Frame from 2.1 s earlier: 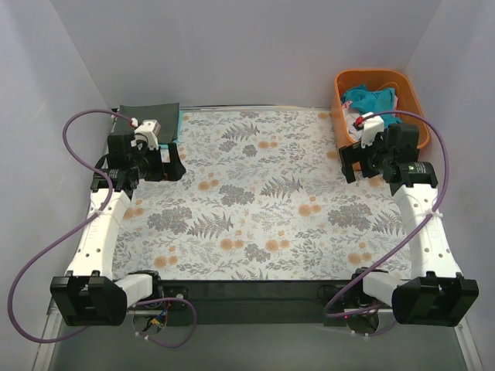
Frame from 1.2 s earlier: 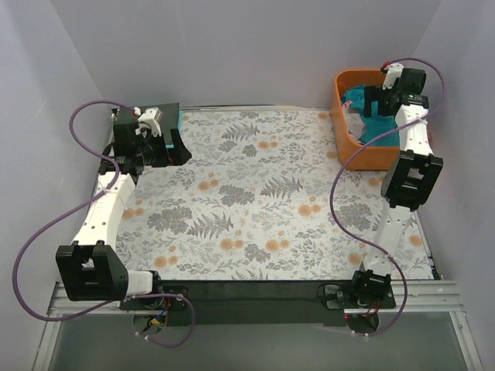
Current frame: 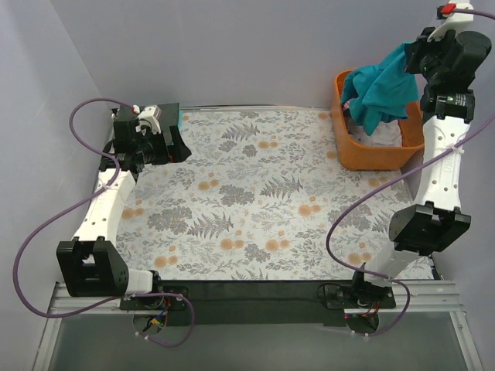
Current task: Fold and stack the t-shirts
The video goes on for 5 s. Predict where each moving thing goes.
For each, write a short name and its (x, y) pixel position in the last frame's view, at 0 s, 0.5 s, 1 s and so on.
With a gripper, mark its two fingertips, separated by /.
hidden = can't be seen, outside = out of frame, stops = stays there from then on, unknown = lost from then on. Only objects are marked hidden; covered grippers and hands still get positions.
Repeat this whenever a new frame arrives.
teal t-shirt: (381, 90) (353, 93) (297, 131) (258, 213) (258, 213) (259, 212) (257, 208) (256, 204) (255, 202) (274, 175) (298, 155)
robot's left gripper: (166, 154)/(191, 152) (166, 153)/(190, 149) (163, 149)/(188, 145) (182, 171)/(203, 180) (209, 220)/(221, 234) (214, 237)/(215, 238) (178, 202)/(187, 208) (200, 226)/(205, 238) (203, 235)/(203, 237) (193, 153)/(195, 154) (172, 141)/(175, 143)
robot's right gripper: (407, 45)/(409, 45) (395, 10)/(397, 9) (321, 49)/(322, 48) (305, 176)/(316, 171) (302, 208)/(313, 205) (307, 205)/(308, 205) (318, 201)/(319, 201) (320, 205)/(321, 204) (318, 197)/(319, 197) (334, 140)/(335, 140) (390, 110)/(393, 109)

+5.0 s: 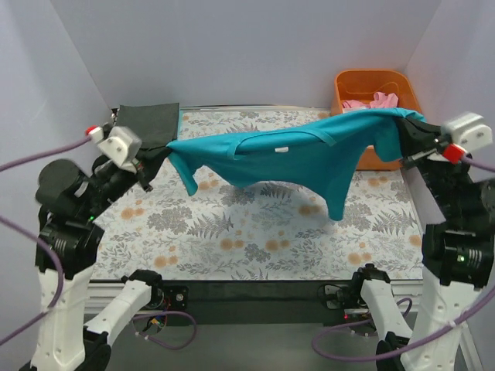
teal t-shirt: (298, 155) (282, 192) (268, 221) (257, 218) (247, 214) (251, 206) (255, 199) (255, 193) stops
robot's left gripper: (171, 142)/(173, 144) (166, 127)/(169, 128) (176, 179)/(178, 179) (143, 188)/(156, 184) (176, 202)/(183, 203) (146, 219)/(154, 220) (176, 182)/(186, 185) (177, 204)/(184, 206) (179, 195)/(191, 200) (197, 199)/(203, 202) (179, 194)/(181, 195)
robot's right gripper: (396, 109)/(398, 108) (402, 69)/(404, 67) (282, 135)/(294, 126) (291, 159)/(304, 146) (311, 215)/(314, 212) (320, 183)/(324, 178) (303, 175)/(308, 169) (309, 189)/(313, 185) (305, 169)/(311, 163) (309, 209)/(312, 207) (311, 219)/(313, 217)

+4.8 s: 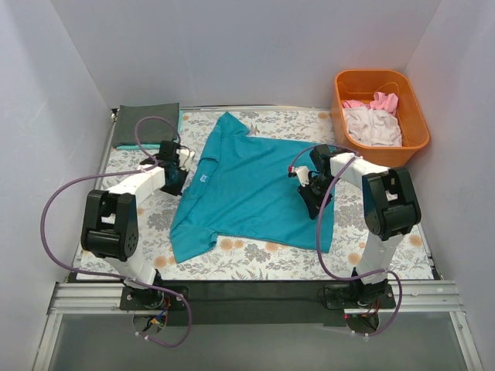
teal t-shirt: (251, 192) (251, 192) (251, 192) (249, 192) (247, 192) (248, 192) (248, 191) (247, 192) (247, 197) (247, 201) (247, 204)
robot's left gripper: (176, 193)/(178, 194) (192, 187)/(202, 193) (197, 198)/(198, 198) (159, 189)/(166, 191) (182, 156)/(191, 159) (198, 162)/(206, 164) (200, 159)/(202, 159) (176, 146)/(185, 147) (182, 166)/(190, 169) (175, 207)/(182, 210) (174, 200)/(186, 205)
robot's right gripper: (311, 219)/(313, 217) (311, 219)/(313, 217) (311, 219)/(313, 217) (312, 218)/(314, 217) (312, 219)/(314, 217) (313, 219)/(315, 217) (315, 219)/(317, 217) (314, 209)/(318, 206) (325, 216)/(329, 211) (330, 231)/(335, 226) (328, 233)/(333, 225)

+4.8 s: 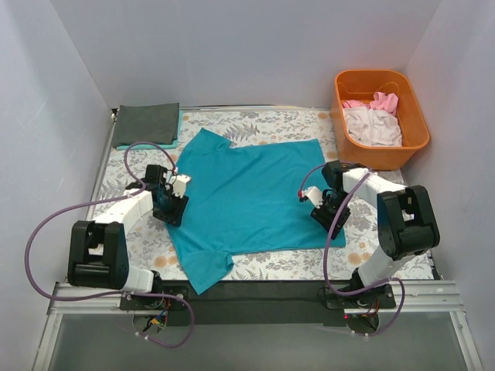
robot's left gripper: (172, 220)/(180, 224) (180, 159)/(193, 162) (179, 152)/(193, 153) (180, 156)/(194, 157) (180, 149)/(193, 149) (184, 145)/(193, 145) (190, 143)/(192, 143) (190, 143)/(192, 143) (190, 143)/(192, 143) (190, 143)/(192, 143) (191, 139)/(192, 138)
robot's right gripper: (332, 238)/(337, 231) (317, 155)/(320, 152) (315, 142)/(321, 139) (315, 142)/(322, 139) (315, 142)/(317, 142) (315, 142)/(316, 142) (315, 142)/(316, 142) (311, 143)/(319, 140) (311, 140)/(318, 138) (313, 139)/(315, 139) (314, 132)/(315, 132)

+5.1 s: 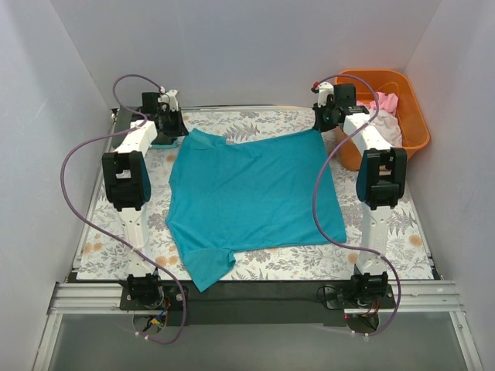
teal t-shirt: (250, 198) (249, 200) (249, 206) (248, 210) stops
robot's left gripper: (187, 133)/(189, 133) (185, 139)/(186, 139) (185, 157)/(186, 157) (185, 169)/(187, 170) (183, 183)/(189, 186) (193, 168)/(201, 172) (190, 167)/(199, 171) (190, 167)/(199, 170) (192, 171)/(198, 173) stops
robot's right gripper: (315, 127)/(316, 127) (319, 136)/(321, 135) (320, 143)/(321, 143) (325, 160)/(326, 159) (324, 178)/(332, 167) (319, 169)/(325, 161) (318, 178)/(323, 171) stops

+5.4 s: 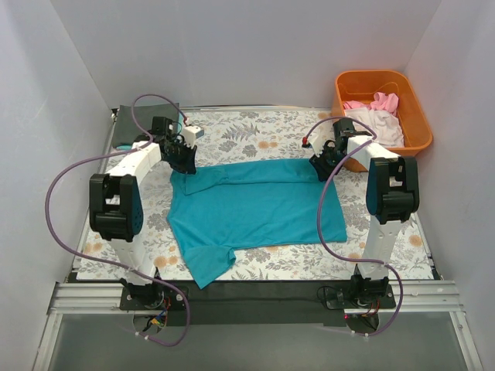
robot's left gripper: (196, 172)/(197, 173) (201, 212)/(202, 213) (193, 188)/(201, 193) (181, 172)/(192, 174) (175, 165)/(180, 166) (173, 165)/(184, 166) (175, 170)/(186, 171) (180, 175)/(182, 175) (178, 169)/(180, 170) (174, 161)/(183, 161) (179, 170)/(186, 171)
robot's right gripper: (320, 180)/(324, 174) (323, 180)/(326, 175) (322, 177)/(326, 171) (321, 176)/(325, 170) (321, 177)/(326, 170) (322, 172)/(328, 162) (322, 181)/(325, 175) (325, 181)/(325, 180) (325, 185)/(326, 182) (318, 162)/(321, 157) (317, 172)/(322, 167)

